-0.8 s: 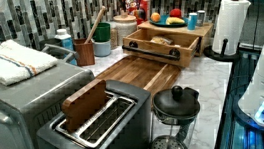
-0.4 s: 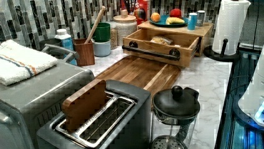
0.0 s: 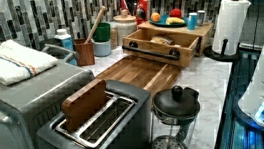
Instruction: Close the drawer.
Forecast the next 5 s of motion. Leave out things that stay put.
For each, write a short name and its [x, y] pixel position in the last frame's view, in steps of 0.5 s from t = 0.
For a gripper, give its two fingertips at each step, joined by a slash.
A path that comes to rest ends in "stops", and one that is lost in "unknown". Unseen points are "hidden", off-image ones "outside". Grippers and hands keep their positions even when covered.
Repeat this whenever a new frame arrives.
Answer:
wooden drawer with black handle: [160, 47] [160, 47] [160, 47] [160, 47] [160, 47] [160, 47] [161, 46] [162, 45] [165, 43] [167, 41] [169, 39]
black robot gripper: [132, 16]/[135, 15] [127, 21]/[138, 18] [125, 28]/[138, 24] [128, 38]/[132, 36] [131, 50]/[133, 48] [135, 60]/[137, 58] [144, 62]/[145, 60] [150, 60]/[152, 59] [153, 57]/[154, 56] [154, 53]/[155, 51] [155, 48]/[157, 47]

